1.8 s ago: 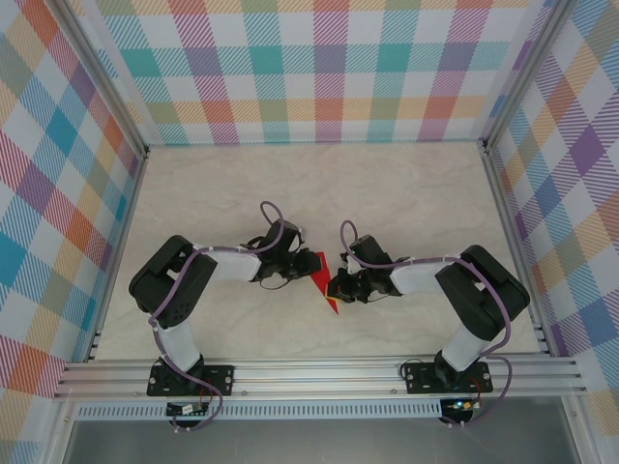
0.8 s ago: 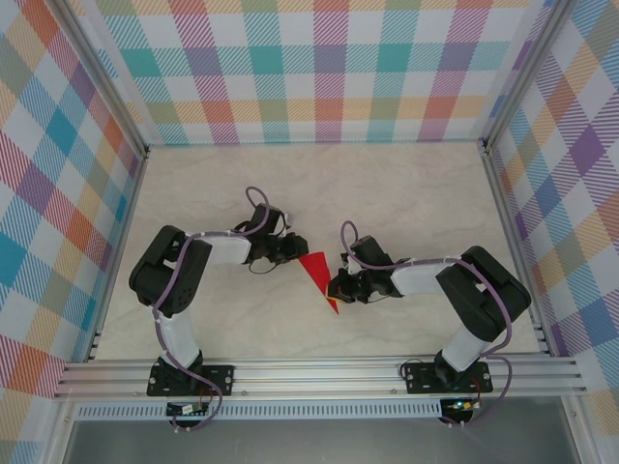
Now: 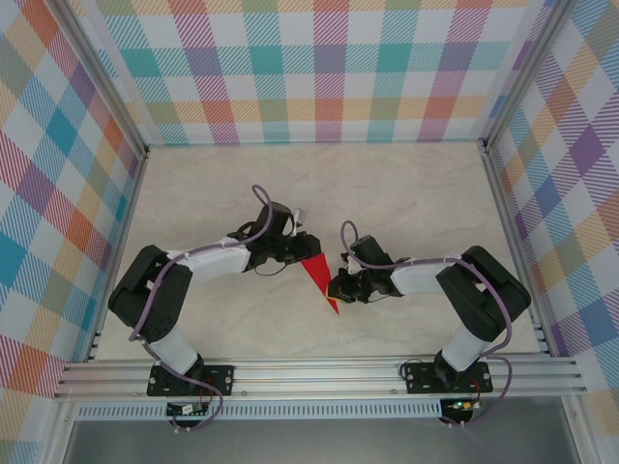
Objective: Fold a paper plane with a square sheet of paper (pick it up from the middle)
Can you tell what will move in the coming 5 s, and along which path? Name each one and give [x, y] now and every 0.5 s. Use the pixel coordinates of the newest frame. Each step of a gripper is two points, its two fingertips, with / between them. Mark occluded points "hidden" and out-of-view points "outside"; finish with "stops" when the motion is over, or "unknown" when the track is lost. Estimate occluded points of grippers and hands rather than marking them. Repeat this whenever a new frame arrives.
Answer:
robot's left gripper: [316, 251]/[321, 250] [320, 269]/[325, 267] [320, 269]/[324, 267] [320, 268]/[324, 267] [320, 268]/[324, 267] [320, 268]/[324, 267] [320, 268]/[324, 267] [310, 251]/[327, 247] [301, 270]/[322, 267] stops
robot's right gripper: [328, 296]/[328, 296] [329, 295]/[329, 295] [323, 293]/[324, 293] [331, 306]/[332, 306] [340, 318]/[342, 319] [328, 296]/[330, 297] [337, 313]/[340, 314] [355, 298]/[366, 301] [363, 290]/[376, 295] stops

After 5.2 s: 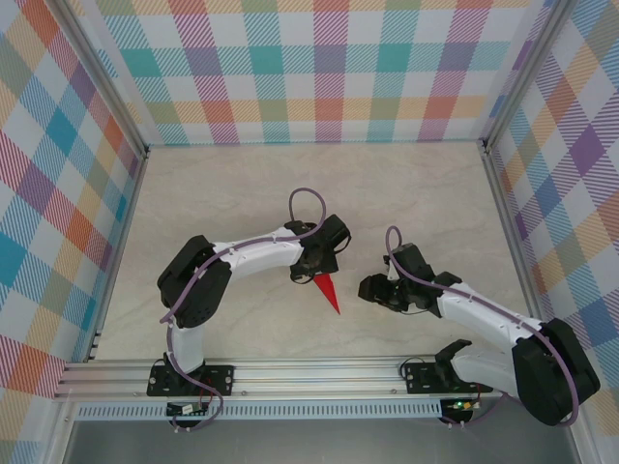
red folded paper plane: [320, 275] [320, 275] [319, 276] [318, 278] [317, 280] [317, 280] [317, 280] [317, 280] [318, 280] [326, 273] [341, 259]
robot's left gripper: [304, 271]/[327, 267] [304, 271]/[326, 266] [305, 272]/[320, 269] [304, 275]/[305, 275] [299, 277]/[299, 277] [299, 277]/[299, 277] [299, 277]/[299, 277] [299, 277]/[299, 277] [301, 276]/[301, 276] [295, 270]/[311, 265] [263, 278]/[285, 270]
robot's right gripper: [360, 293]/[375, 298] [353, 292]/[363, 297] [343, 292]/[351, 295] [338, 286]/[347, 290] [326, 283]/[338, 287] [320, 285]/[332, 289] [317, 289]/[329, 291] [317, 291]/[327, 291] [319, 291]/[324, 291] [332, 284]/[333, 284] [345, 266]/[346, 266]

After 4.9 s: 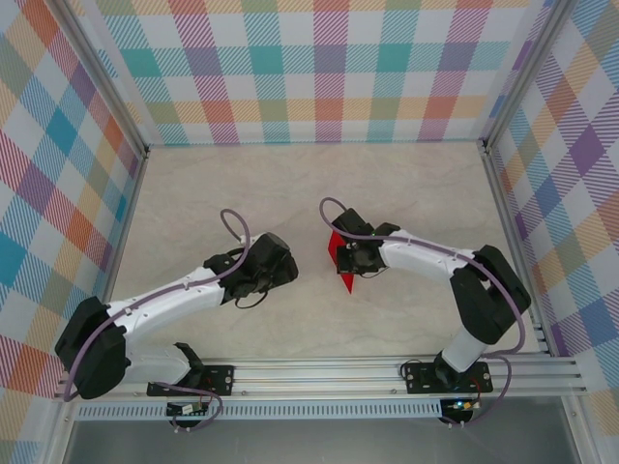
red folded paper plane: [342, 259] [338, 258] [335, 256] [334, 252] stops
robot's left gripper: [268, 275]/[290, 267] [256, 281]/[279, 271] [256, 281]/[279, 271] [256, 282]/[278, 272] [254, 282]/[277, 272] [254, 282]/[278, 272] [253, 282]/[278, 271] [252, 281]/[279, 270] [243, 275]/[275, 263] [237, 275]/[270, 264] [229, 268]/[263, 259]
robot's right gripper: [346, 266]/[347, 266] [340, 265]/[343, 265] [338, 267]/[344, 267] [334, 252]/[338, 253] [333, 259]/[339, 258] [330, 259]/[339, 258] [329, 257]/[344, 256] [348, 232]/[373, 232] [415, 228]/[450, 235] [425, 241]/[461, 247] [414, 229]/[447, 232]

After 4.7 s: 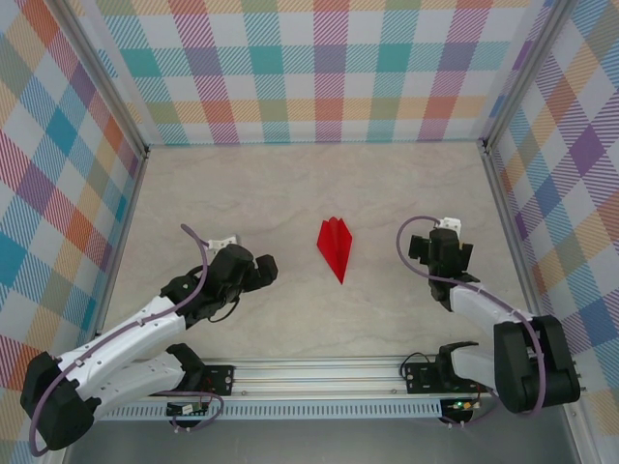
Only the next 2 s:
robot's left gripper: [235, 273]/[268, 264] [222, 261]/[257, 253] [204, 257]/[238, 246] [180, 253]/[215, 241] [194, 236]/[228, 231]
robot's right gripper: [421, 238]/[456, 244] [411, 224]/[445, 225] [404, 226]/[436, 225] [411, 224]/[443, 225] [411, 224]/[443, 224]

